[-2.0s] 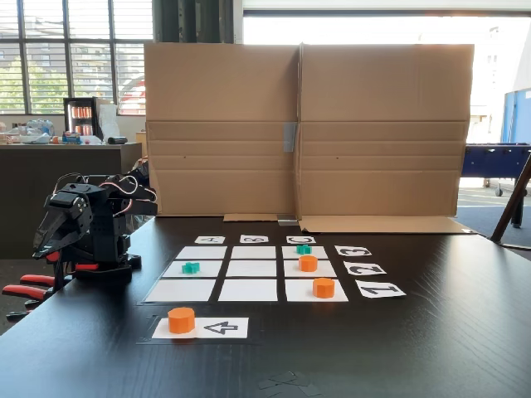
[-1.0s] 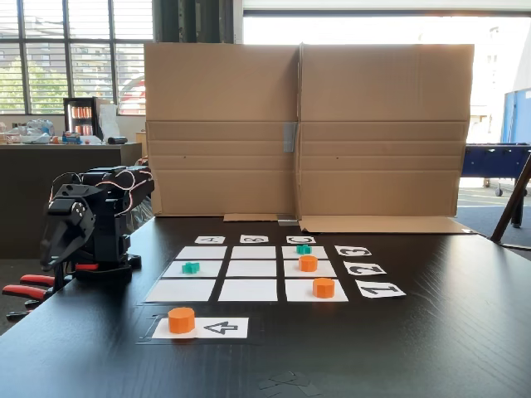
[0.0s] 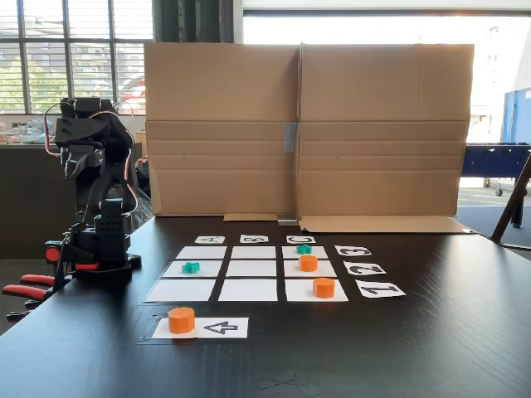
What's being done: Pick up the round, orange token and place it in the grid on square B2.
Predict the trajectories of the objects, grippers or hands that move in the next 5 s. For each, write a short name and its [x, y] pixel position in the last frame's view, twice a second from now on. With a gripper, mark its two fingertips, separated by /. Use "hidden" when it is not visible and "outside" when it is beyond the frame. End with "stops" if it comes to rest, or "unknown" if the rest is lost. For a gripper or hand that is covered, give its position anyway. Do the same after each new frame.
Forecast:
round orange token: [181, 320] [181, 320] [181, 320] [181, 320] [181, 320] [181, 320] [181, 320] [180, 320] [179, 319] [173, 278] [166, 227]
black robot gripper: [69, 178]/[66, 174] [94, 231]/[98, 208] [110, 271]/[147, 240] [132, 293]/[194, 265] [153, 313]/[224, 287] [159, 321]/[232, 297] [163, 325]/[213, 321] [167, 326]/[196, 328] [168, 325]/[193, 328] [162, 286]/[188, 285] [154, 238]/[180, 230]

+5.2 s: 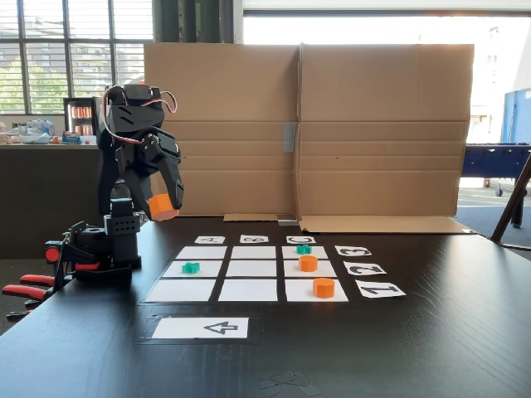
round orange token: [163, 206] [210, 199] [257, 191] [262, 215] [257, 246] [253, 257] [250, 260] stops
black robot gripper: [151, 218]/[178, 208] [200, 209]/[224, 199] [249, 201]/[270, 190] [254, 223]/[274, 217] [247, 252]/[268, 250] [242, 257]/[271, 250] [238, 255]/[280, 237] [233, 246]/[282, 217] [167, 213]/[193, 190] [55, 205]/[56, 196] [29, 245]/[30, 236]

